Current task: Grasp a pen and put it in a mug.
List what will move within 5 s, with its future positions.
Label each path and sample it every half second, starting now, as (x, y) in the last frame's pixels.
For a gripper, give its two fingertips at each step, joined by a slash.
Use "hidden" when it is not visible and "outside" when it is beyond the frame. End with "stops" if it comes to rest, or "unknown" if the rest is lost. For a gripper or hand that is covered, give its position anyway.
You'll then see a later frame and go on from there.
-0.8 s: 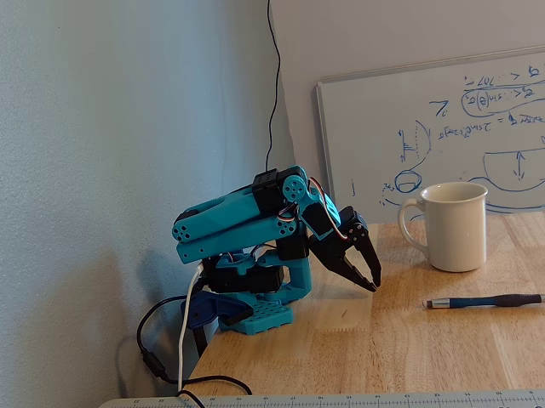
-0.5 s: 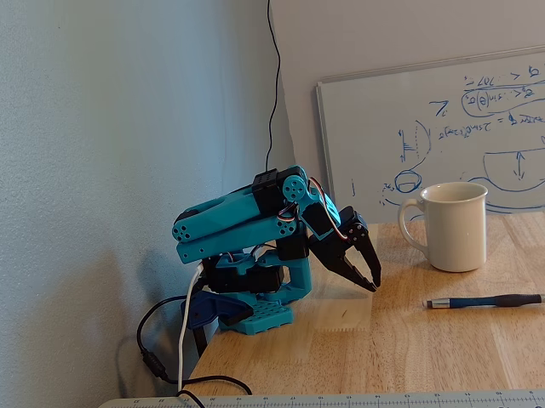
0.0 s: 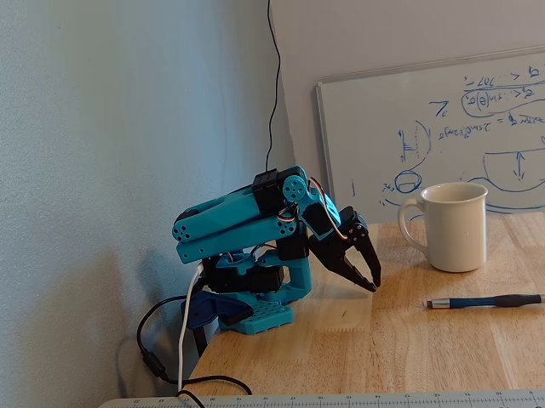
blue and black pen: (486, 301) (486, 301) (486, 301) (486, 301) (487, 299) (487, 295) (498, 223) (500, 173) (492, 144) (480, 125) (459, 155)
gripper: (378, 289)/(378, 289) (382, 268)/(382, 268) (428, 228)/(432, 230) (481, 268)/(487, 282) (484, 298)/(490, 309) (486, 297)/(487, 300) (511, 216)/(513, 218) (506, 175)/(508, 170) (501, 137)/(500, 132) (487, 126)/(485, 121) (462, 156)/(460, 155)

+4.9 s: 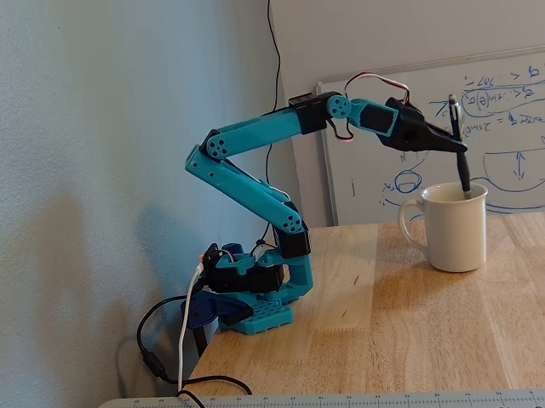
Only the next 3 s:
blue and black pen: (460, 148) (453, 181) (446, 215) stops
gripper: (467, 148)/(465, 146) (451, 176)/(449, 175) (449, 175)/(435, 165) (438, 146)/(436, 138) (424, 167)/(424, 167) (413, 240)/(413, 240) (383, 290)/(383, 290)

